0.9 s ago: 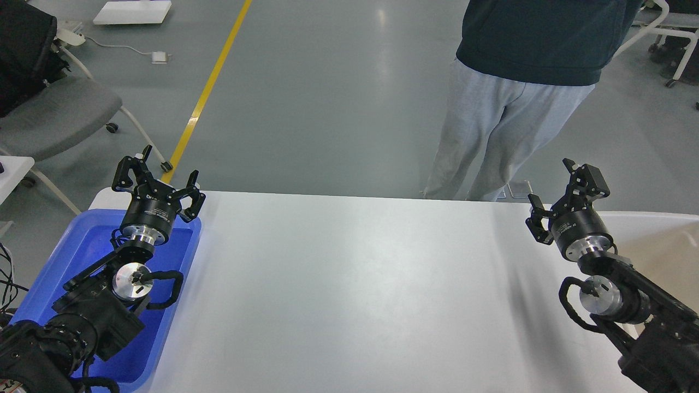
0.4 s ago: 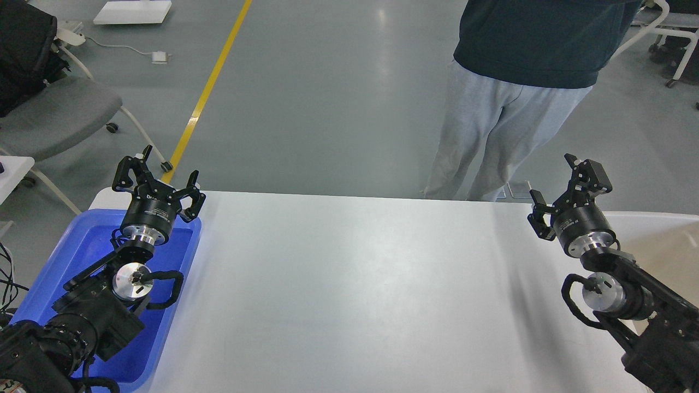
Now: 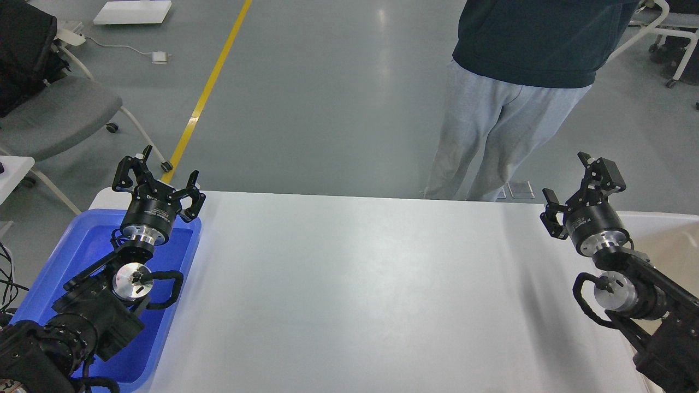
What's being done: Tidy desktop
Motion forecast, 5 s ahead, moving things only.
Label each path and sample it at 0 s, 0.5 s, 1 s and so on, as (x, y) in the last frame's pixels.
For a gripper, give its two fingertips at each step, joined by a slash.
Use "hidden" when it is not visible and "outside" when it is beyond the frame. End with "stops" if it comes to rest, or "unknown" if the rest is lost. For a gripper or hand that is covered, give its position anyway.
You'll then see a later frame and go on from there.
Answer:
crumpled brown paper ball: hidden hidden hidden hidden hidden hidden hidden hidden hidden (516, 391) (553, 319)
robot's right gripper: (572, 140)/(542, 174) (589, 145)/(560, 179) (584, 153)/(568, 191) (546, 235)/(571, 253) (526, 328)/(556, 319) (499, 346)/(537, 345) outside/(518, 389) outside outside outside (538, 307)/(538, 307)

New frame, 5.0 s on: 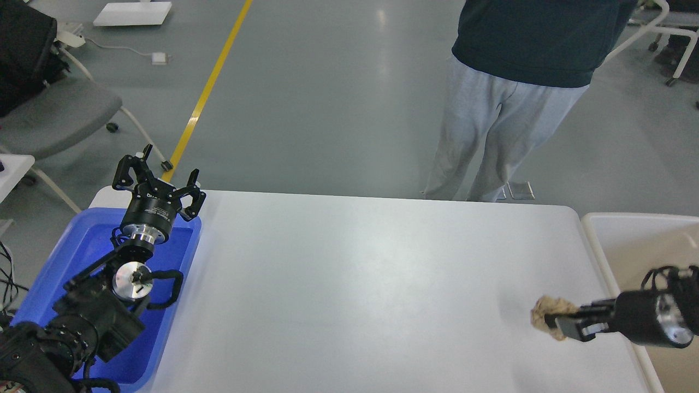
crumpled brown paper ball: (554, 318) (585, 235) (649, 213) (689, 244) (696, 280) (697, 302) hidden hidden hidden hidden hidden
robot's right gripper: (539, 305)/(539, 305) (570, 219)/(570, 219) (645, 200)/(645, 200) outside outside outside outside outside outside outside (645, 130)/(609, 165)

